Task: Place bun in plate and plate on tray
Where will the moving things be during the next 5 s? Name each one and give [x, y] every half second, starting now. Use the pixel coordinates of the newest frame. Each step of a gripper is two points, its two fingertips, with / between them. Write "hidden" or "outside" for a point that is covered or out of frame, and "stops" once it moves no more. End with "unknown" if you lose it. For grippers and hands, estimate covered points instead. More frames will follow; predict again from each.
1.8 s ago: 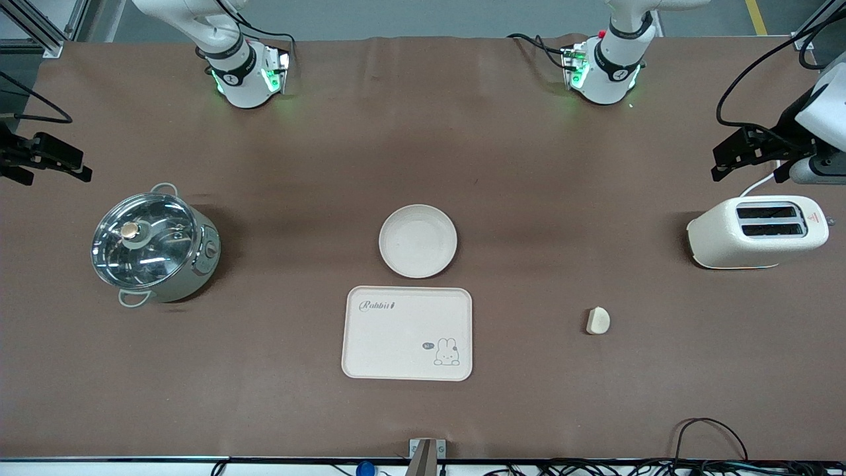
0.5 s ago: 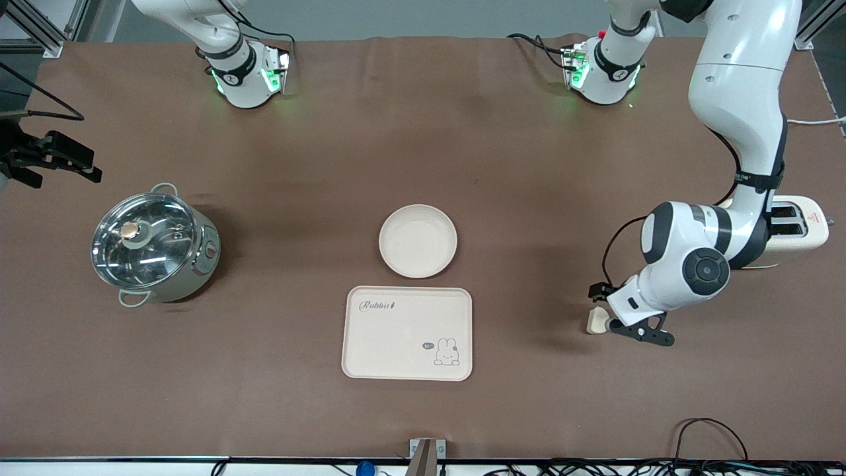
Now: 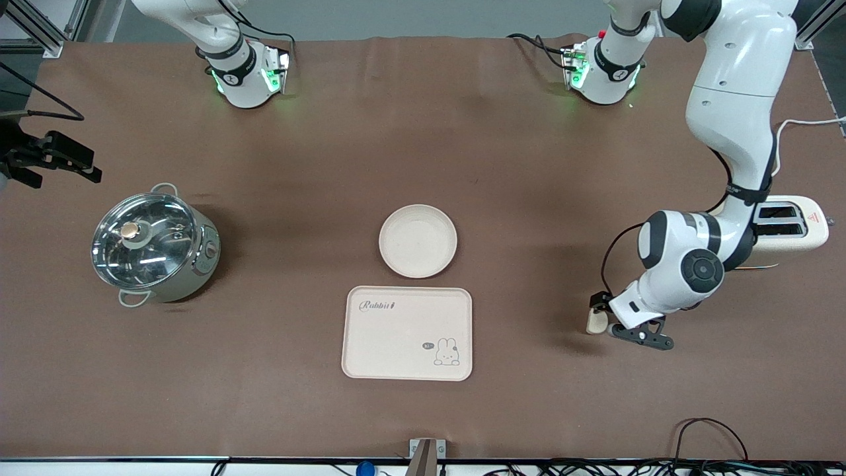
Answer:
small pale bun: [598, 320] [593, 321] [586, 324] [565, 314] hidden hidden [438, 238] stops
robot's left gripper: [596, 311]/[631, 320] [588, 313]/[613, 319] [587, 315]/[593, 316] [572, 309]/[575, 310] [466, 246]/[470, 246] [427, 230]/[436, 227] [425, 242]/[457, 231] [543, 257]/[588, 253] [610, 217]/[662, 215] [717, 168]/[773, 167] [730, 171]/[791, 174]
robot's right gripper: [44, 183]/[99, 178] [55, 192]/[108, 186] [107, 226]/[157, 216] [130, 247]/[177, 238] [162, 263]/[205, 254] [236, 273]/[276, 263] [292, 276]/[328, 268] [335, 260]/[367, 253] [363, 244]/[388, 237] [373, 245]/[393, 240] [377, 251]/[390, 248]

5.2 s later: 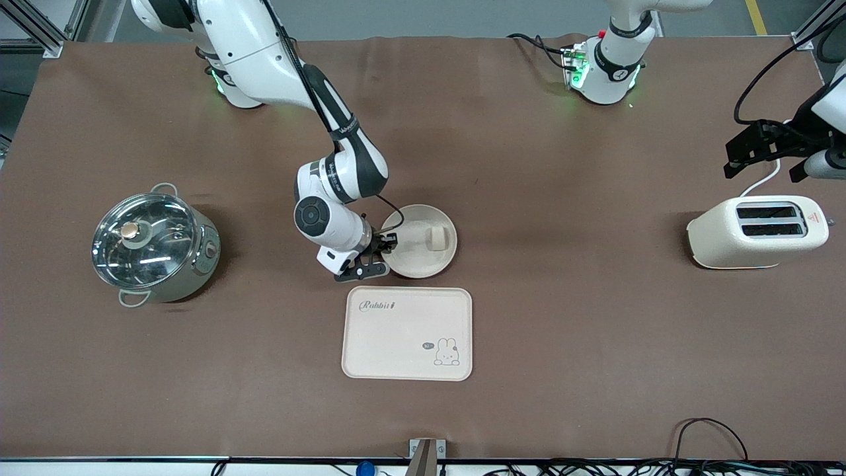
small pale bun: [438, 238] [442, 241] [443, 242] [447, 257] [446, 291] [432, 344] [440, 351] [431, 353] stops
round cream plate: [418, 241] [422, 243] [422, 243] [425, 254] [423, 286] [410, 337] [419, 343] [410, 346] stops
robot's left gripper: [729, 174]/[789, 177] [736, 187]/[797, 189] [738, 197]/[799, 199] [732, 197]/[793, 199] [723, 196]/[783, 199] stops
robot's right gripper: [378, 252]/[389, 249] [386, 249]/[388, 249] [387, 247]/[389, 247] [385, 250]/[387, 250] [381, 280]/[383, 281] [373, 325]/[375, 326] [385, 331]/[387, 331] [370, 336]/[375, 338] [353, 326]/[378, 333] [288, 308]/[326, 310] [172, 246]/[221, 248]

